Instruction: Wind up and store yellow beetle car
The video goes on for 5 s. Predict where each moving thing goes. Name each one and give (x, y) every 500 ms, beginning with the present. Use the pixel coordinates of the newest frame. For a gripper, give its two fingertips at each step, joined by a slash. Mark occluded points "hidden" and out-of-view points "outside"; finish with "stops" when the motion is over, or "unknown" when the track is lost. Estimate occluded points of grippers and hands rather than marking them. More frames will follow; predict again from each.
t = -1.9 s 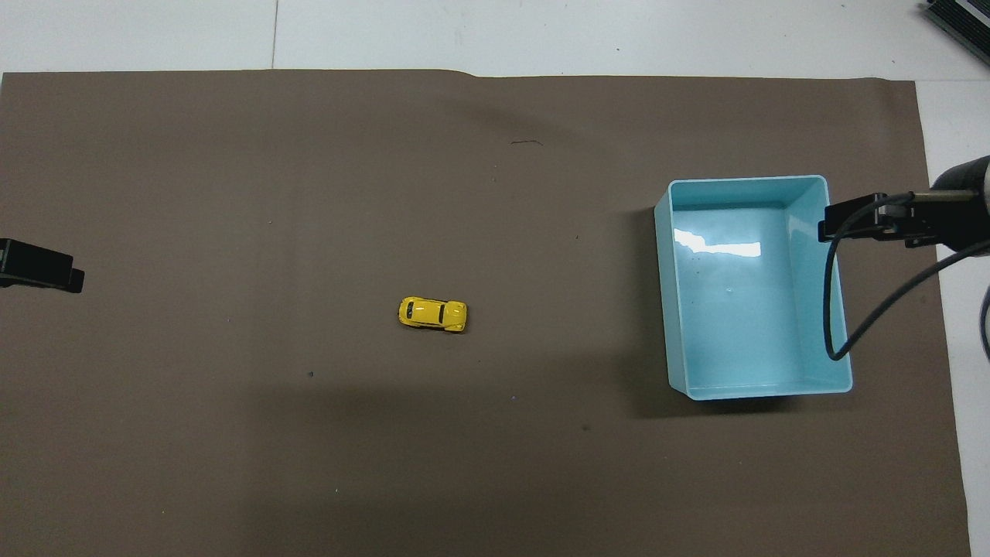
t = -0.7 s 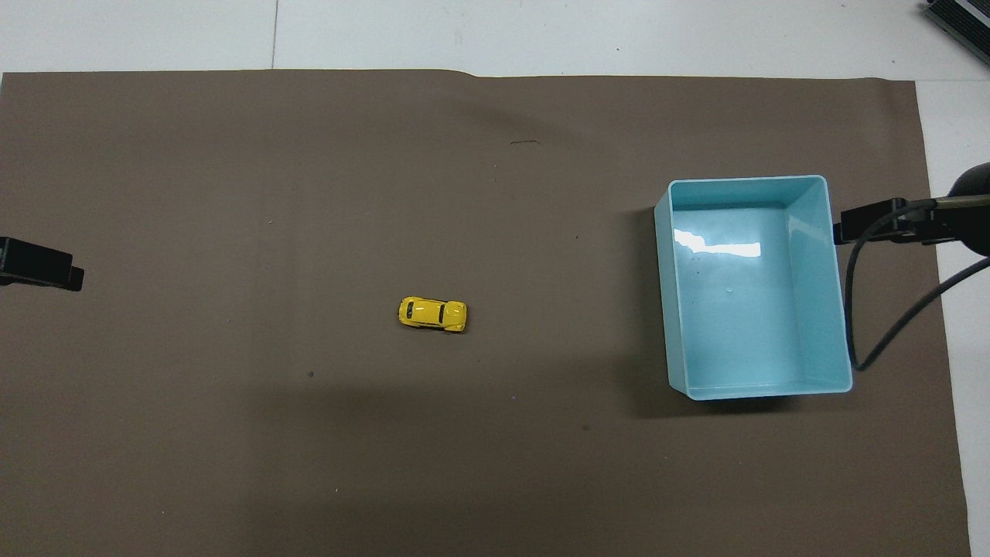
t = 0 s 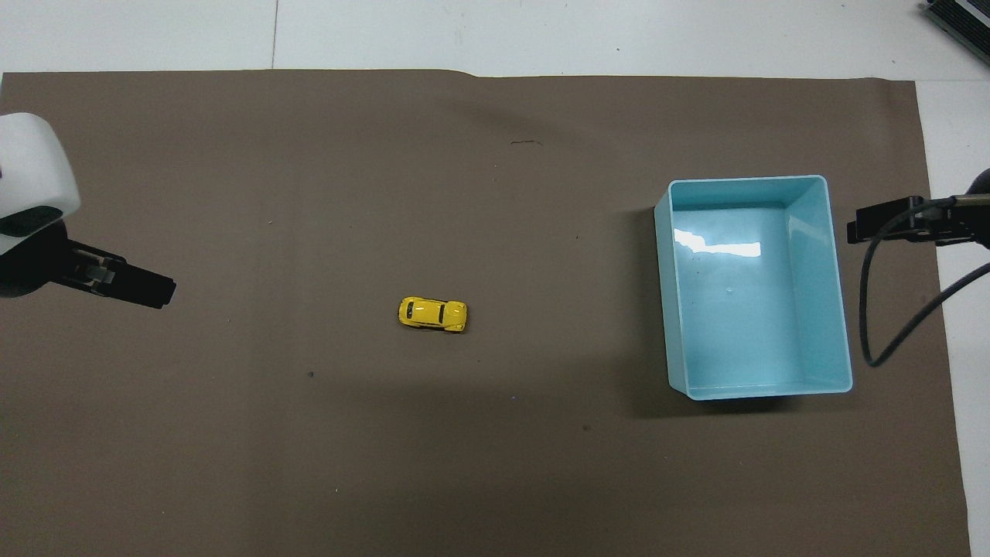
yellow beetle toy car: (433, 314) (433, 314) (433, 314) (433, 314) (433, 314) (433, 314) (433, 314) (432, 314) (420, 312) (391, 308) (356, 302)
robot's left gripper: (163, 290)/(77, 263) (215, 300)/(158, 244) (246, 285)/(223, 215) (292, 271)/(288, 206) (371, 291)/(371, 231) (419, 323)/(420, 266) (431, 343)/(429, 288) (432, 327)/(431, 302) (421, 325)/(419, 301) (388, 319)/(387, 295) (351, 312)/(352, 288)

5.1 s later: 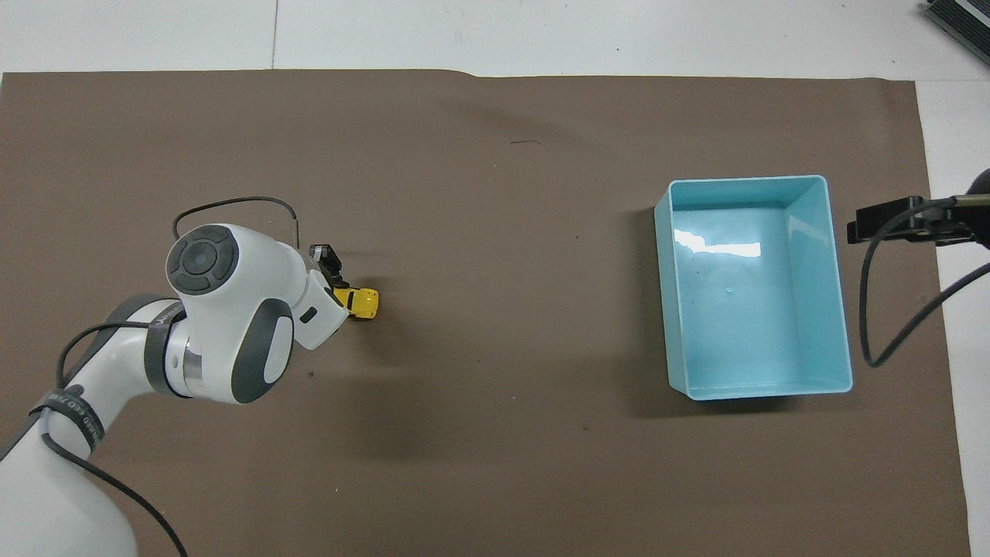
yellow beetle toy car: (346, 300) (334, 299) (352, 301) (460, 315) (603, 336) (626, 341) stops
robot's left gripper: (341, 310)/(342, 285) (328, 306)/(328, 282) (325, 314)/(326, 279) (313, 313)/(311, 257) (308, 295)/(287, 240) (235, 252)/(192, 202) (170, 239)/(105, 210) (139, 243)/(60, 237) (97, 263)/(10, 260) stops
robot's right gripper: (938, 235)/(855, 233) (938, 235)/(855, 233) (938, 235)/(855, 233) (938, 235)/(855, 233) (938, 235)/(855, 233) (938, 236)/(855, 234) (931, 254)/(848, 253) (868, 251)/(800, 291) (823, 233)/(800, 313) (758, 243)/(755, 320) (683, 265)/(684, 330)

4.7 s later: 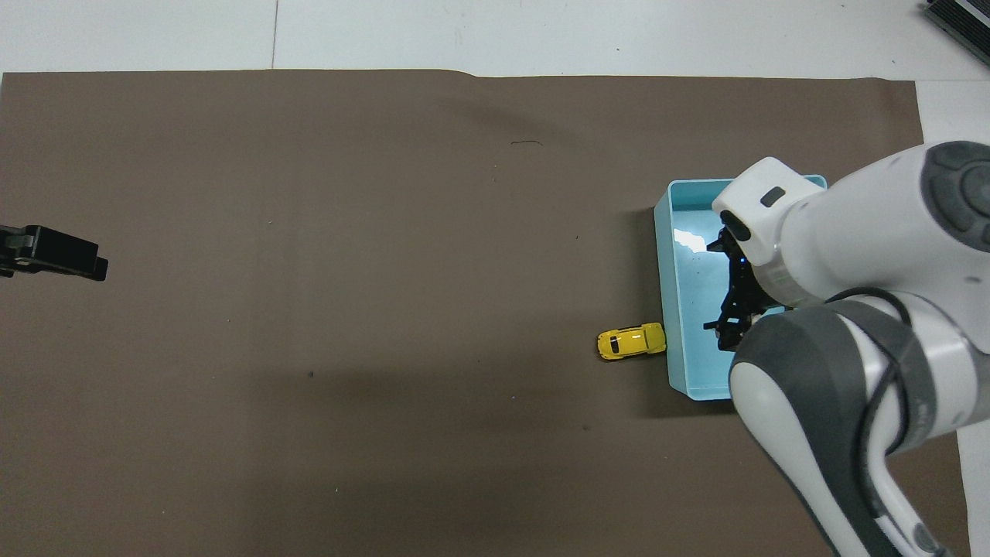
yellow beetle toy car: (631, 340) (631, 340) (631, 340) (630, 335) (629, 330) (622, 319) (656, 297) (749, 289) (750, 300) (735, 310) (731, 312)
robot's right gripper: (714, 252)/(713, 323) (669, 276)/(671, 339) (651, 286)/(654, 346) (627, 297)/(631, 352) (619, 315)/(622, 342) (612, 309)/(614, 335) (636, 280)/(638, 310) (750, 268)/(755, 298) (736, 286)/(741, 313) (724, 297)/(729, 322) (724, 295)/(729, 324)

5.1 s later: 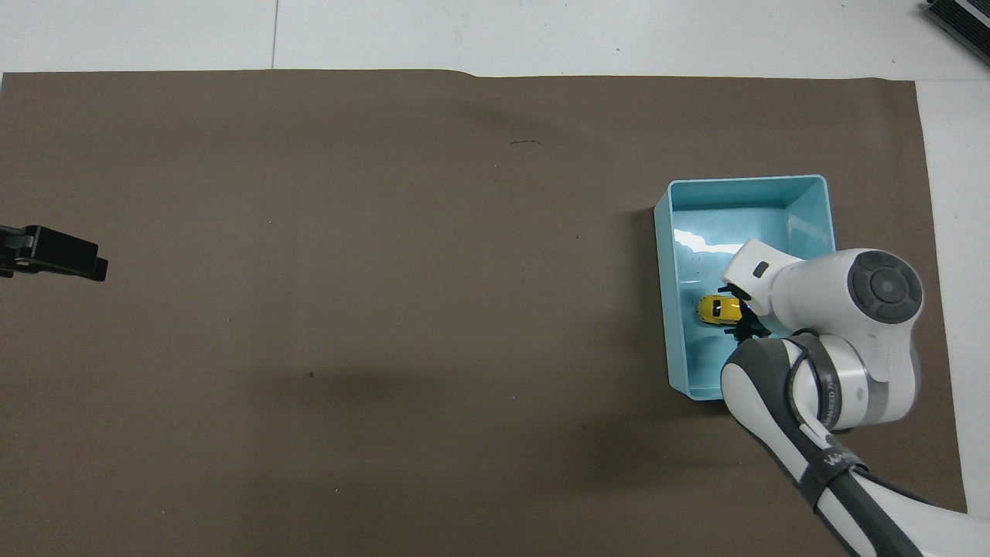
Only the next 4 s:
robot's right gripper: (724, 292)/(730, 327) (731, 265)/(742, 322) (786, 241)/(774, 309) (851, 258)/(798, 313) (864, 263)/(786, 269) (922, 224)/(842, 216) (926, 223)/(843, 216) (952, 228)/(865, 222) (961, 229)/(871, 224)

